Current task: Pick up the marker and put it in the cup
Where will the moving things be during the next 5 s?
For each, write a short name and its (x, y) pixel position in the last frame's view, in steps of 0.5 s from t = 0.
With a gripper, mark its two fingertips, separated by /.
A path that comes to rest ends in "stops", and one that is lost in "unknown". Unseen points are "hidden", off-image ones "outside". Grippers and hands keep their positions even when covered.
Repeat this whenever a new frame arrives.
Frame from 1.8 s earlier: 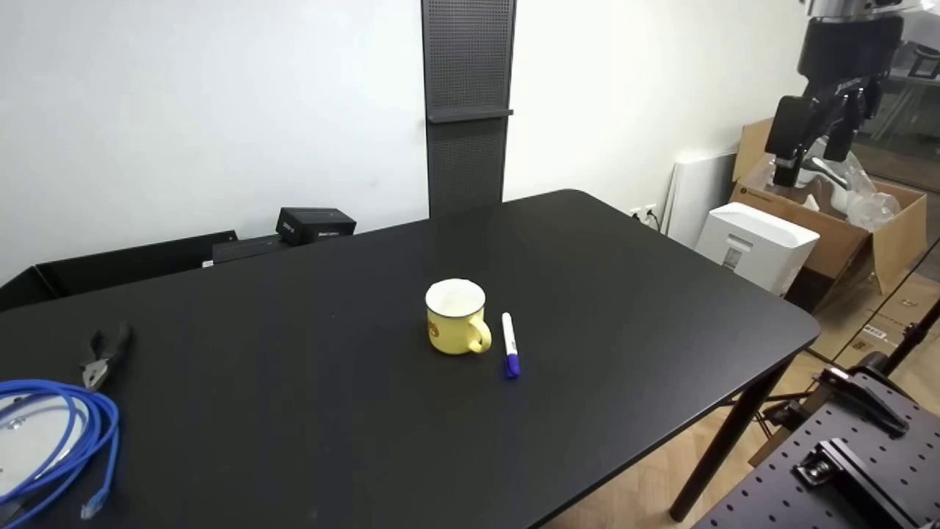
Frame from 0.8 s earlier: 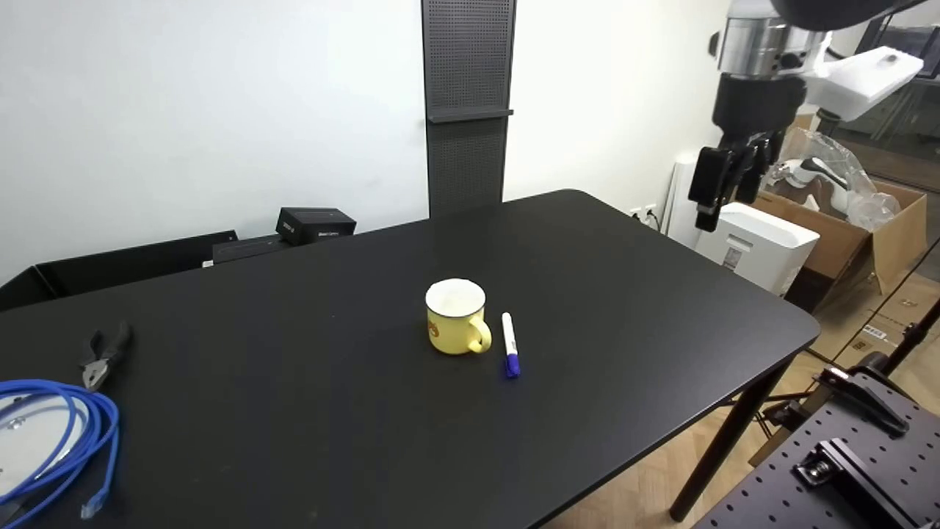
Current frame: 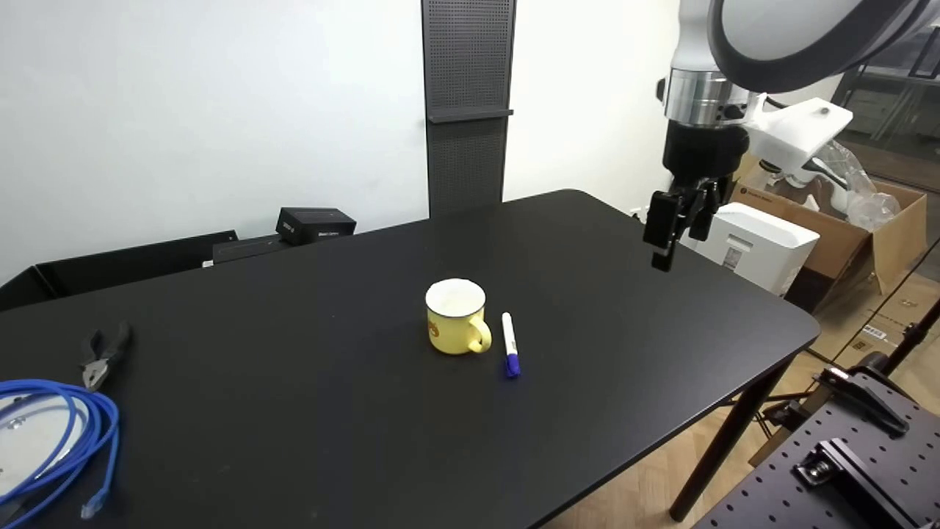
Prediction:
gripper: (695, 237)/(662, 266) (633, 279)/(581, 295) (616, 296)/(561, 309) (598, 297)/(544, 306) (569, 309)/(516, 318) (544, 317)/(493, 323) (539, 313)/(488, 317) (545, 312)/(495, 315) (558, 319)/(508, 321) (558, 325)/(507, 329) (548, 334)/(510, 337)

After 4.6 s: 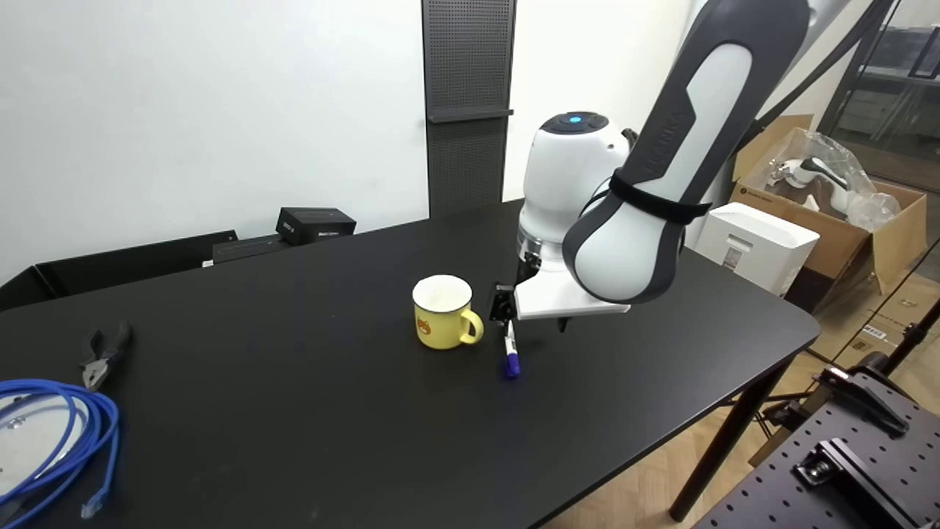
gripper: (557, 327)/(506, 331) (545, 335)/(512, 337) (533, 340)/(528, 340) (540, 340)/(523, 341) (541, 329)/(498, 333) (534, 321)/(482, 326) (541, 328)/(489, 333) (541, 334)/(490, 340) (532, 341)/(481, 348) (524, 345)/(477, 352) (511, 341)/(490, 344)

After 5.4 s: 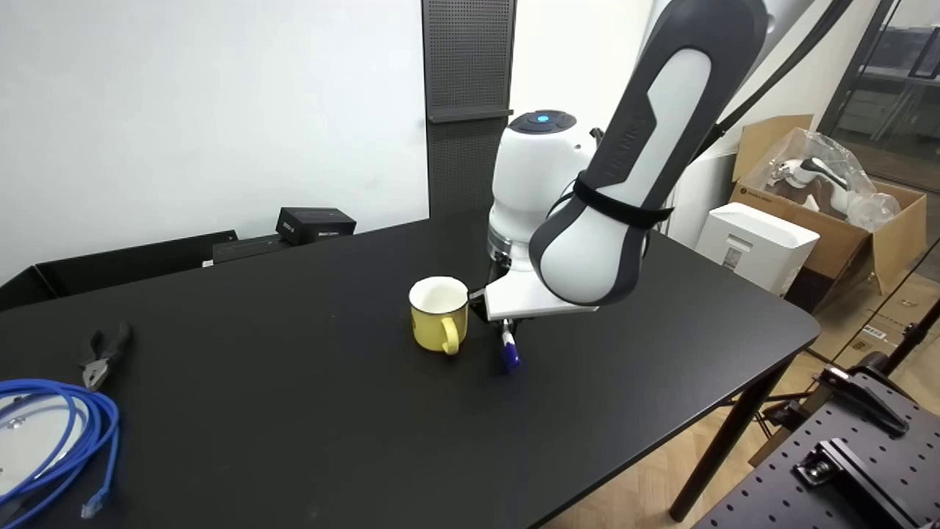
white marker with blue cap: (507, 339) (518, 304) (505, 295) (490, 288) (480, 286) (474, 287) (464, 286) (453, 282) (443, 283) (438, 304) (442, 310)
gripper: (509, 331)/(499, 332) (519, 299)/(509, 300) (507, 276)/(496, 278) (489, 287)/(477, 289) (491, 291)/(479, 293) (488, 297)/(477, 300) (460, 281)/(449, 283) (452, 281)/(441, 284) (451, 288)/(440, 290) (458, 285)/(429, 291) (460, 267)/(406, 276)

